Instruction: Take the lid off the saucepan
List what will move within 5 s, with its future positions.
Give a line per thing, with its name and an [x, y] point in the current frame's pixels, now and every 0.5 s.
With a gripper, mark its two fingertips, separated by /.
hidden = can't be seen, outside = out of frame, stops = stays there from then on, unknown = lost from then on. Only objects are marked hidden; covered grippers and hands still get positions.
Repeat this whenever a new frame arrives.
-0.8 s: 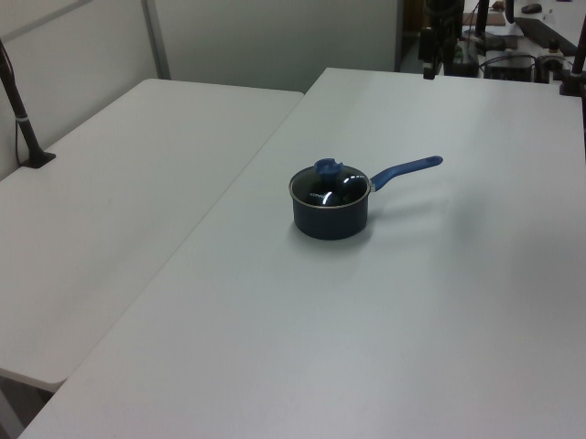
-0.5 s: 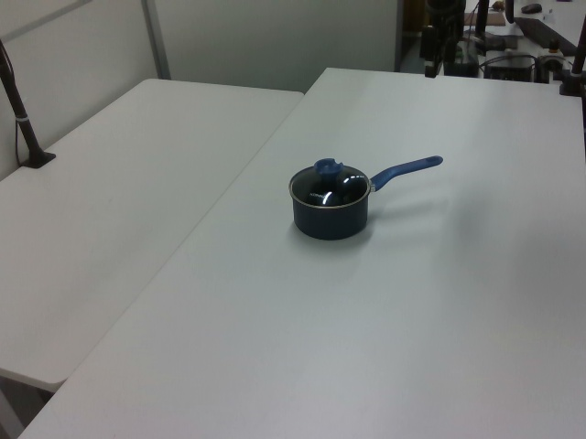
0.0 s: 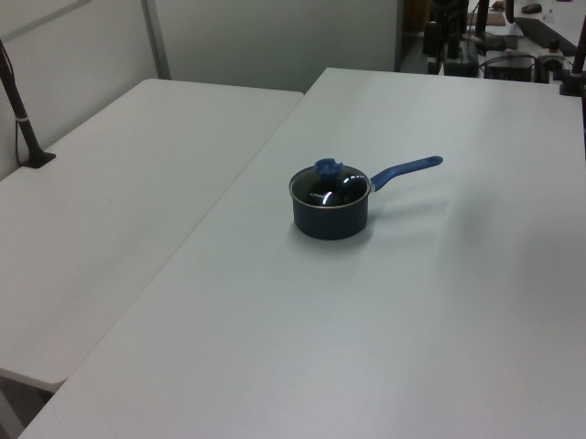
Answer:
glass lid with blue knob: [330, 185] [330, 185] [330, 185] [330, 185] [330, 185] [330, 185] [328, 183] [330, 169] [346, 135] [374, 117] [396, 120]
robot gripper: [433, 73]/[452, 59] [433, 73]/[451, 59] [397, 100]/[415, 85] [352, 135]/[374, 119] [326, 162]/[351, 146] [311, 180]/[337, 163] [313, 177]/[332, 163] [315, 163]/[333, 149] [333, 127]/[351, 115] [361, 109]/[380, 99] [383, 113]/[402, 103]

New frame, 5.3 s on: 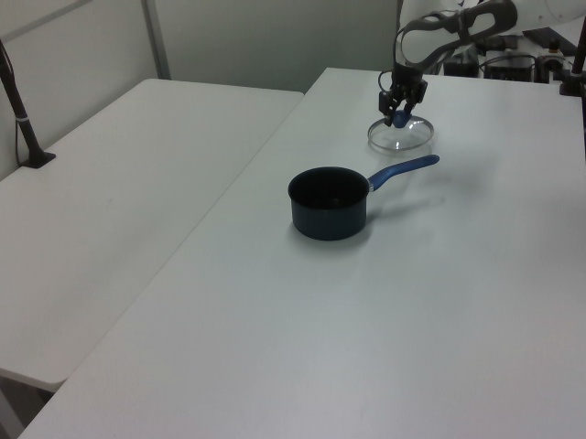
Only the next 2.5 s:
robot gripper: [387, 125]/[407, 114] [388, 130]/[407, 119] [390, 136]/[411, 124] [388, 116]/[415, 105] [403, 77]/[427, 64] [419, 73]/[439, 60]

